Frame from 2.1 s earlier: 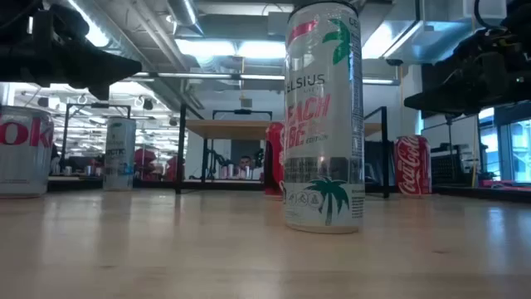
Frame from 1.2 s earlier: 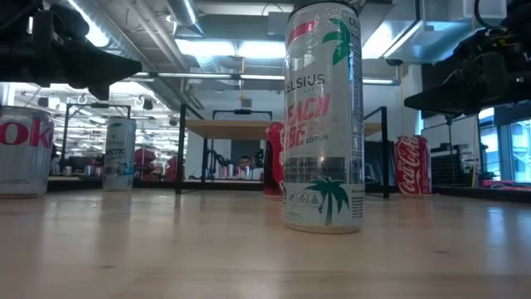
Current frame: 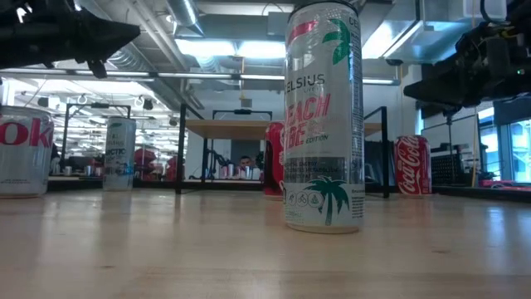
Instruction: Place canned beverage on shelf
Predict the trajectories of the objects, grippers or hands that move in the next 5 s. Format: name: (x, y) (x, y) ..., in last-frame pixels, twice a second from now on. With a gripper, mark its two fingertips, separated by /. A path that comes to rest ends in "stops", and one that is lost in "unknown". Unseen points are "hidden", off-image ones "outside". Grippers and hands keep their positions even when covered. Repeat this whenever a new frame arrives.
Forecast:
robot's left gripper: (143, 33)/(143, 33) (183, 19)/(183, 19) (219, 22)/(221, 18) (262, 51)/(271, 38) (282, 101)/(292, 92) (284, 113)/(293, 105) (285, 130)/(294, 125) (292, 140)/(301, 134) (294, 139)/(306, 130) (291, 142)/(304, 135) (295, 150)/(307, 147)
robot's right gripper: (404, 90)/(403, 91) (405, 49)/(405, 51) (410, 33)/(409, 35) (415, 12)/(415, 14) (419, 4)/(418, 6) (419, 5)/(417, 7) (419, 6)/(417, 8) (417, 8)/(416, 10) stops

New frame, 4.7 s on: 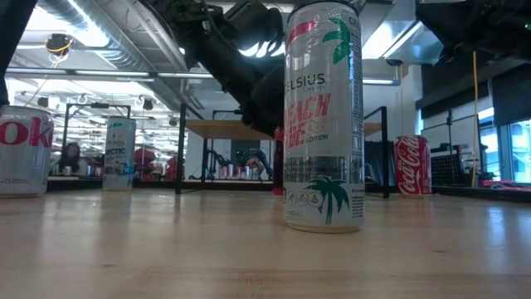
red Coca-Cola can: (291, 160) (292, 160) (273, 72) (246, 70) (224, 74) (223, 98) stops
robot's left gripper: (294, 143)/(307, 138) (296, 147)/(307, 144) (270, 56)/(278, 41) (219, 50)/(227, 38) (223, 73)/(231, 65) (226, 97)/(232, 90) (223, 99)/(232, 92) (229, 48)/(237, 34) (224, 12)/outside (225, 1)/outside (228, 11)/outside
robot's right gripper: (417, 10)/(416, 12) (416, 11)/(415, 13) (416, 11)/(415, 13) (416, 11)/(415, 13) (416, 13)/(414, 15) (416, 15)/(414, 16) (416, 14)/(414, 16) (415, 16)/(413, 18) (406, 36)/(406, 37) (401, 69)/(403, 70) (398, 72)/(403, 73)

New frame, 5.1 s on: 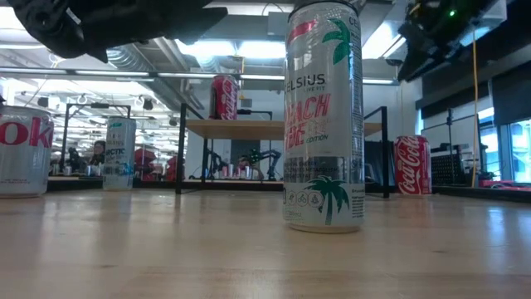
red Coca-Cola can: (413, 166) (413, 166) (413, 166) (413, 166) (420, 162) (438, 153) (393, 143) (341, 149) (289, 156) stops
robot's left gripper: (228, 10)/outside (228, 5)/outside (228, 5)/outside (228, 5)/outside (228, 2)/outside (228, 4)/outside (231, 33)/(220, 9) (235, 86)/(232, 69) (236, 89)/(233, 73) (251, 75)/(251, 55) (289, 96)/(300, 82)
robot's right gripper: (399, 81)/(406, 82) (410, 113)/(428, 115) (402, 131)/(416, 131) (403, 148)/(415, 144) (413, 151)/(420, 149) (434, 133)/(437, 133) (396, 118)/(393, 124) (323, 120)/(320, 121) (297, 137)/(293, 136) (336, 86)/(327, 94) (350, 63)/(346, 71)

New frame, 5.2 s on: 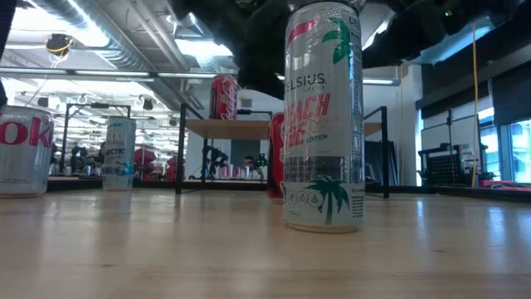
red Coca-Cola can: (290, 158) (290, 158) (290, 158) (285, 157) (258, 66) (221, 66) (215, 87) (214, 93) stops
robot's left gripper: (293, 100)/(307, 85) (289, 122)/(304, 112) (289, 143)/(303, 135) (288, 149)/(297, 146) (255, 68)/(261, 60) (218, 70)/(226, 64) (213, 97)/(221, 91) (214, 99)/(224, 91) (214, 54)/(224, 42) (227, 17)/outside (234, 30)/outside
robot's right gripper: (351, 64)/(346, 69) (361, 81)/(354, 83) (361, 81)/(354, 83) (361, 81)/(354, 83) (363, 80)/(354, 85) (361, 82)/(353, 86) (361, 83)/(353, 87) (361, 83)/(353, 87) (361, 83)/(353, 87) (361, 83)/(353, 87) (384, 48)/(354, 73)

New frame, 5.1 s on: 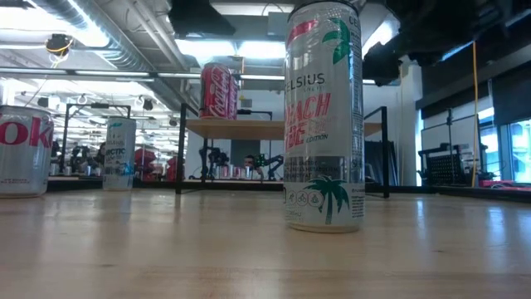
white Celsius Peach Vibe can: (324, 117) (324, 117) (332, 114) (336, 114) (333, 117) (328, 118) (325, 117) (320, 117) (309, 63) (272, 36) (273, 60)
robot's left gripper: (235, 37)/outside (239, 113)/(249, 92) (268, 148)/(293, 134) (269, 133)/(291, 104) (273, 132)/(298, 105) (265, 129)/(291, 102) (268, 123)/(294, 95) (267, 116)/(291, 88) (225, 102)/(221, 64) (222, 118)/(196, 78) (244, 136)/(189, 112)
robot's right gripper: (386, 44)/(352, 71) (391, 37)/(349, 69) (361, 63)/(328, 96) (362, 76)/(333, 105) (367, 82)/(337, 111) outside/(325, 45) (337, 29)/(304, 69) (306, 45)/(292, 69) (298, 2)/(291, 24) outside/(266, 2) (270, 29)/(271, 39)

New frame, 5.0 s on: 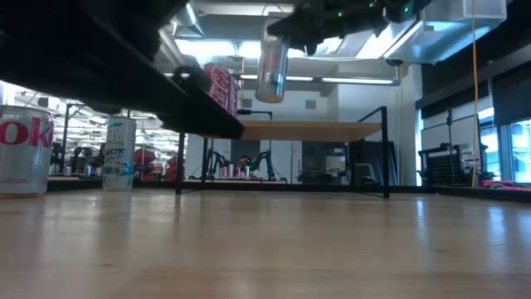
white Celsius Peach Vibe can: (273, 60) (260, 81) (252, 91) stops
robot's left gripper: (244, 136)/(189, 112) (210, 174)/(145, 144) (195, 180)/(132, 146) (196, 179)/(134, 146) (194, 179)/(131, 143) (219, 147)/(150, 111) (248, 116)/(190, 71) (238, 108)/(179, 49) (220, 100)/(147, 31) (223, 92)/(151, 16) (230, 87)/(165, 11)
robot's right gripper: (270, 29)/(271, 39) (253, 58)/(255, 66) (248, 64)/(249, 72) (249, 63)/(252, 75) (293, 39)/(294, 55) (360, 42)/(359, 63) (499, 42)/(502, 64) outside outside outside outside

